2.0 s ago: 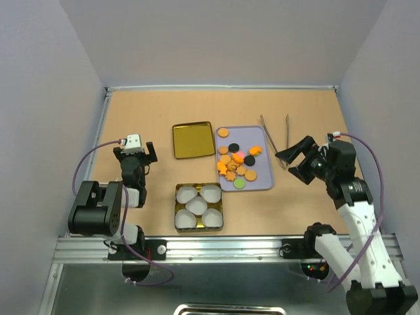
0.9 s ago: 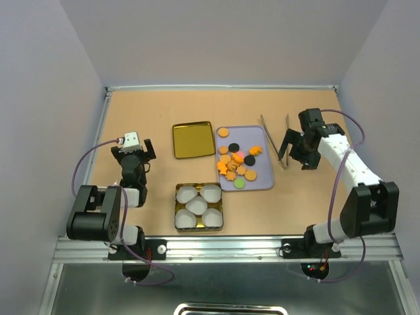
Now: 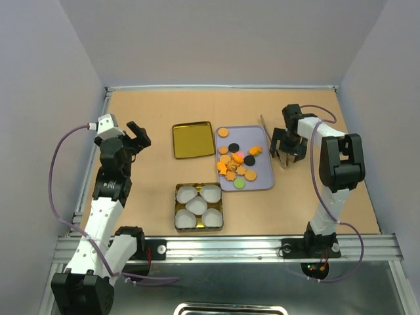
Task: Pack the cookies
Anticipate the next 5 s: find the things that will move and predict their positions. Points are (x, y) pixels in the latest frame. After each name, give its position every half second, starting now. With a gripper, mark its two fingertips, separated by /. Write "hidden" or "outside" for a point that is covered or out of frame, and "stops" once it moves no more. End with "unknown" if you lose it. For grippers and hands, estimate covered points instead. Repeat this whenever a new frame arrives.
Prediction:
metal tongs: (280, 141) (282, 138) (285, 136) (257, 120) (246, 137) (242, 153) (242, 150) (242, 147) (239, 143) (236, 142) (235, 143)
robot's left gripper: (122, 138)/(143, 129) (129, 142)/(148, 132) (134, 141)/(153, 132) (182, 107)/(201, 107) (208, 117)/(224, 119) (194, 124)/(212, 125) (189, 128)/(208, 130) (187, 128)/(206, 129) (186, 128)/(205, 130) (179, 126)/(199, 127) (173, 126)/(193, 126)
robot's right gripper: (274, 156)/(294, 161) (277, 151)/(286, 153) (284, 150)/(287, 150) (253, 139)/(257, 139) (245, 152)/(249, 153) (242, 171)/(251, 172) (242, 169)/(251, 170) (244, 155)/(253, 156) (241, 147)/(249, 147) (239, 149)/(248, 148) (238, 153)/(247, 152)

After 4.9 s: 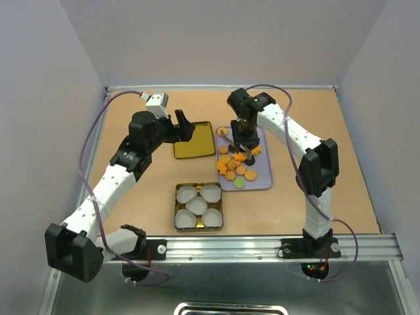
metal tongs: (236, 144) (230, 137) (230, 138) (230, 139) (238, 138) (237, 145) (221, 168) (203, 192) (203, 191) (203, 191) (206, 167)
round orange cookie: (222, 132) (222, 129) (222, 129) (222, 129) (231, 132) (224, 137) (203, 163) (183, 190) (184, 189) (186, 192) (188, 194)
robot's left gripper: (174, 125)/(194, 126) (170, 127)/(191, 128) (169, 127)/(190, 128) (169, 127)/(189, 128) (166, 128)/(187, 128) (157, 123)/(178, 122) (157, 128)/(179, 126) (155, 131)/(177, 130) (155, 134)/(177, 133) stops
robot's right gripper: (239, 152)/(247, 151) (232, 147)/(242, 146) (233, 148)/(242, 147) (233, 151)/(240, 150) (239, 147)/(247, 146) (244, 150)/(252, 149) (216, 193)/(222, 189) (210, 200)/(217, 197) (210, 199)/(218, 195) (210, 198)/(218, 194) (212, 179)/(222, 175)

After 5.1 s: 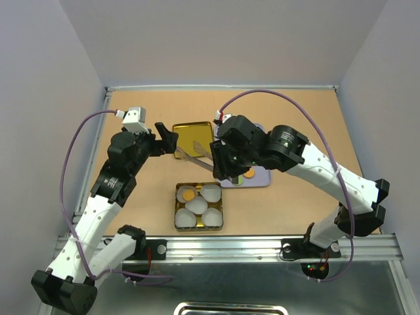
metal tongs: (207, 163) (235, 142) (238, 146) (237, 147) (236, 148) (237, 148) (236, 143) (238, 145) (237, 167) (224, 194) (227, 194)
round black cookie: hidden (232, 145) (232, 145) hidden hidden hidden hidden (223, 135) (220, 159) (203, 188) (210, 188)
robot's left gripper: (155, 134)/(177, 134) (157, 134)/(179, 133) (158, 132)/(179, 132) (156, 132)/(178, 132) (155, 131)/(177, 131) (155, 131)/(177, 131) (155, 130)/(177, 129) (153, 126)/(175, 124) (159, 125)/(181, 123) (161, 129)/(182, 128) (161, 129)/(182, 128)
robot's right gripper: (214, 174)/(225, 170) (234, 151)/(244, 151) (238, 153)/(246, 151) (237, 156)/(245, 155) (236, 158)/(246, 156) (237, 159)/(245, 157) (236, 151)/(244, 149) (242, 151)/(250, 150) (244, 180)/(251, 178) (233, 201)/(240, 199) (233, 203)/(240, 201)

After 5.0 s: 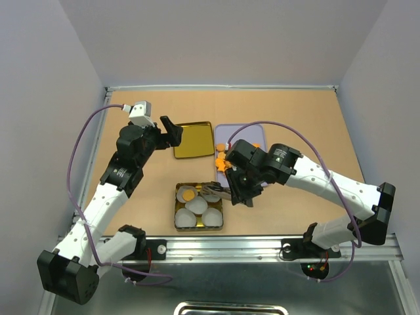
metal tongs: (227, 194) (226, 194) (233, 176) (240, 158) (247, 144) (256, 147) (258, 154) (257, 154) (256, 151) (254, 146) (239, 148)
orange fish-shaped cookie: (253, 148) (253, 148) hidden hidden hidden hidden hidden hidden hidden hidden (232, 141)
robot's right gripper: (233, 203)/(240, 200) (233, 202)/(242, 200) (232, 198)/(242, 195) (226, 173)/(237, 170) (246, 150)/(258, 150) (255, 156)/(266, 156) (257, 162)/(268, 163) (253, 163)/(263, 164) (252, 162)/(261, 163) (253, 156)/(261, 157) (243, 153)/(251, 154)

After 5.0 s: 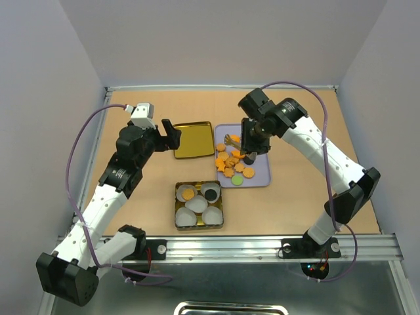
metal tongs: (241, 146) (221, 169) (213, 203) (211, 216) (210, 215) (208, 213) (219, 182) (247, 150) (258, 146) (257, 150) (258, 155)
orange fish-shaped cookie: (234, 139) (208, 159) (197, 194) (195, 205) hidden hidden (198, 199) stops
robot's right gripper: (243, 153)/(251, 154) (222, 182)/(230, 180) (217, 223)/(225, 218) (218, 224)/(226, 220) (214, 224)/(224, 219) (211, 221)/(222, 216) (215, 200)/(227, 197) (253, 147)/(262, 148) (256, 155)/(264, 155) (253, 159)/(264, 159) (255, 163)/(265, 164)

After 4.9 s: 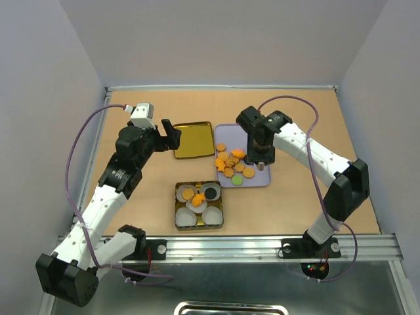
metal tongs: (258, 154) (257, 157) (256, 159) (252, 145) (239, 157) (216, 195) (203, 217) (202, 219) (201, 220) (208, 205) (227, 179)
round green cookie: hidden hidden hidden (245, 135) (225, 148) (200, 186) (187, 208) (186, 210) (184, 216) stops
robot's left gripper: (158, 130)/(180, 131) (158, 131)/(180, 131) (158, 130)/(180, 131) (157, 130)/(179, 131) (156, 124)/(178, 123) (154, 109)/(177, 108) (151, 110)/(175, 109) (151, 116)/(175, 114) (150, 118)/(174, 117) stops
robot's right gripper: (255, 163)/(266, 164) (253, 162)/(262, 163) (254, 168)/(262, 169) (250, 148)/(258, 149) (245, 164)/(252, 165) (219, 207)/(226, 204) (211, 223)/(218, 220) (209, 228)/(217, 225) (206, 231)/(216, 227) (210, 222)/(221, 218) (229, 186)/(241, 185)

